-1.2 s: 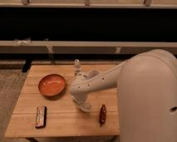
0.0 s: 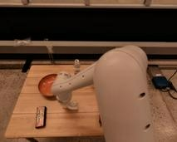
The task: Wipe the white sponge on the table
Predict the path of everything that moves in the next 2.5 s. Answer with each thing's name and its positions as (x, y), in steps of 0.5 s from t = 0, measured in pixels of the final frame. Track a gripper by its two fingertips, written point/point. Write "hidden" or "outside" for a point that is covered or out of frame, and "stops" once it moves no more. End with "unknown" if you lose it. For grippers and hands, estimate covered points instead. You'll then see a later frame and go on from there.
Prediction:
white sponge: (72, 106) (75, 108) (78, 111) (83, 109) (85, 105) (84, 103)
robot's right gripper: (67, 105)/(65, 109) (61, 112)/(60, 116) (67, 114)/(66, 118) (78, 108)/(77, 112) (81, 100)/(76, 110) (80, 95)/(72, 111)

